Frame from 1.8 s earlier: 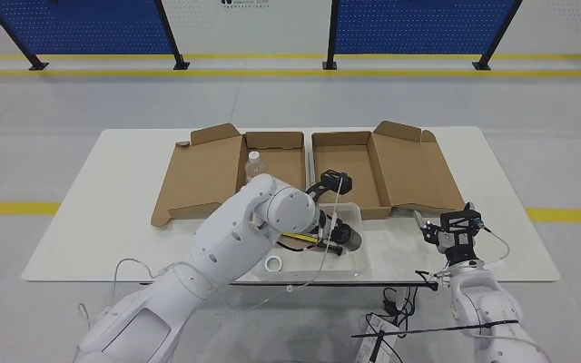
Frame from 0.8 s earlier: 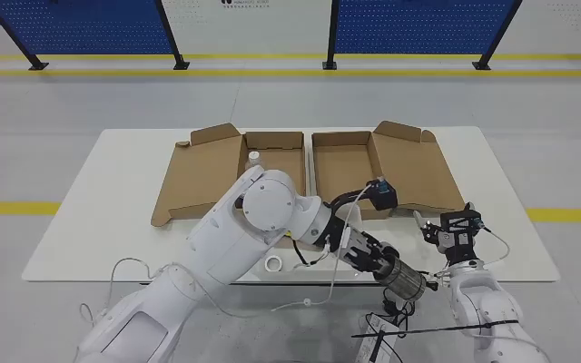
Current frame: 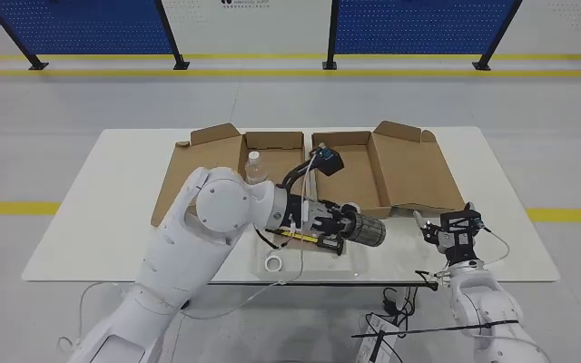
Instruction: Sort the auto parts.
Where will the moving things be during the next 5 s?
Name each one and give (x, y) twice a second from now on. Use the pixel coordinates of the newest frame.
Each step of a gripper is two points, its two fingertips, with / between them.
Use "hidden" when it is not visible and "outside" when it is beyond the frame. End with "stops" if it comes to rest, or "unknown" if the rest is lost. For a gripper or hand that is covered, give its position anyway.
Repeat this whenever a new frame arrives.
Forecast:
dark metal cylindrical part: (364, 229) (356, 223) (348, 229) (345, 227) (344, 221) (340, 194) (320, 188) (300, 182) (296, 181) (291, 171) (289, 175)
robot's left gripper: (358, 225)/(359, 226) (354, 216)/(355, 216) (343, 226)/(343, 227) (341, 228)/(341, 229) (341, 218)/(341, 218) (334, 193)/(335, 193) (308, 184)/(309, 184) (289, 179)/(290, 179) (289, 179)/(290, 179) (283, 167)/(284, 167) (285, 182)/(286, 182)

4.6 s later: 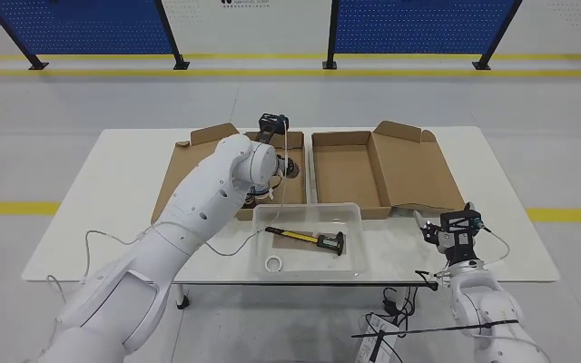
dark metal cylindrical part: (290, 169) (288, 176) (287, 184) (286, 191) (286, 194) stops
robot's left gripper: (283, 167)/(283, 168) (284, 184)/(285, 184) (283, 190)/(284, 191) (282, 192)/(283, 192) (260, 183)/(301, 189) (270, 157)/(315, 171) (256, 131)/(306, 146) (198, 129)/(255, 144) (192, 159)/(248, 178) (183, 163)/(239, 186) (183, 163)/(239, 186)
robot's right gripper: (409, 214)/(466, 205) (409, 214)/(466, 205) (409, 214)/(466, 205) (409, 214)/(466, 205) (409, 214)/(466, 205) (409, 214)/(466, 205) (409, 214)/(466, 205) (409, 214)/(466, 205) (409, 214)/(466, 205) (407, 210)/(465, 202) (380, 206)/(434, 184)

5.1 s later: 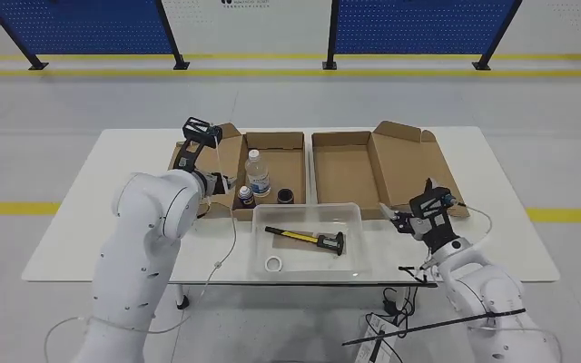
robot's left gripper: (183, 163)/(239, 186) (184, 163)/(239, 186) (170, 164)/(225, 192) (153, 162)/(210, 191) stops
robot's right gripper: (374, 208)/(426, 182) (365, 214)/(415, 184) (310, 260)/(344, 212) (297, 278)/(327, 232) (302, 264)/(336, 223) (307, 257)/(340, 216) (307, 257)/(340, 216) (292, 260)/(327, 220) (291, 257)/(318, 228) (285, 260)/(305, 239) (275, 265)/(296, 243)

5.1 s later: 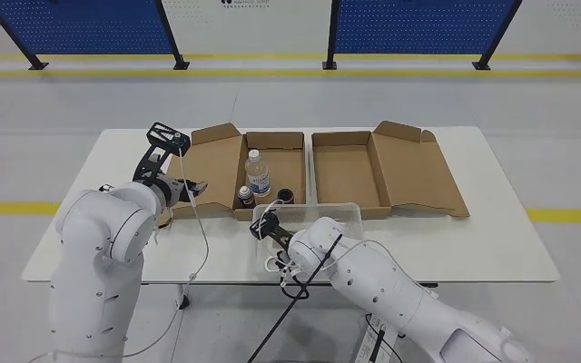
white ring: (273, 264) (275, 263) (276, 261) (281, 257) (295, 238) (309, 225) (300, 215) (296, 213) (295, 214) (301, 212) (324, 197)
robot's right gripper: (275, 264)/(293, 246) (273, 267)/(289, 251) (275, 265)/(285, 256) (283, 255)/(284, 255) (300, 237)/(300, 236) (309, 225)/(310, 225) (295, 213)/(295, 213) (291, 212)/(291, 212) (290, 213)/(291, 213) (296, 214)/(296, 214) (325, 198)/(325, 198)

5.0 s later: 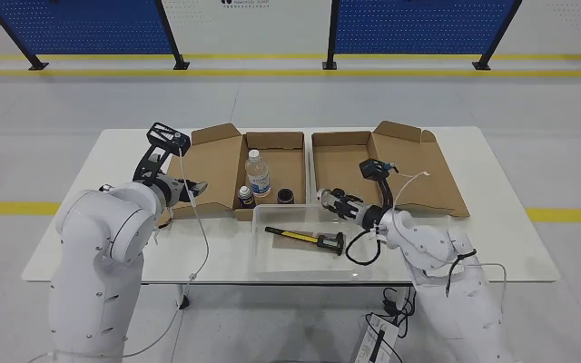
white ring: (324, 197) (356, 178) (362, 182) (350, 191) (344, 196) stops
robot's right gripper: (325, 198)/(325, 198) (359, 178)/(359, 178) (366, 182)/(367, 182) (352, 191)/(353, 191) (347, 198)/(348, 198) (345, 200)/(347, 200) (339, 192)/(353, 188) (338, 165)/(355, 156) (316, 208)/(331, 186) (312, 258)/(326, 223) (327, 264)/(337, 236)

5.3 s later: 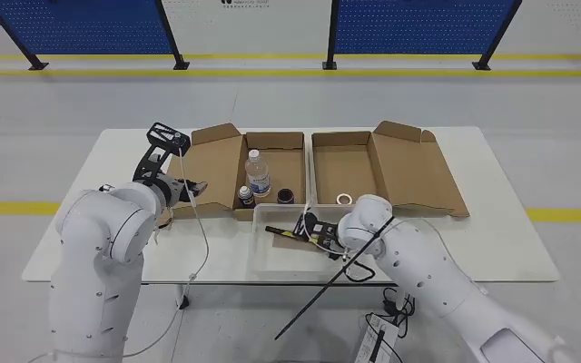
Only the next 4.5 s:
robot's right gripper: (326, 259)/(336, 234) (320, 257)/(328, 234) (315, 260)/(321, 237) (319, 259)/(325, 236) (315, 263)/(321, 241) (318, 260)/(323, 237) (319, 261)/(324, 240) (319, 258)/(322, 244) stops

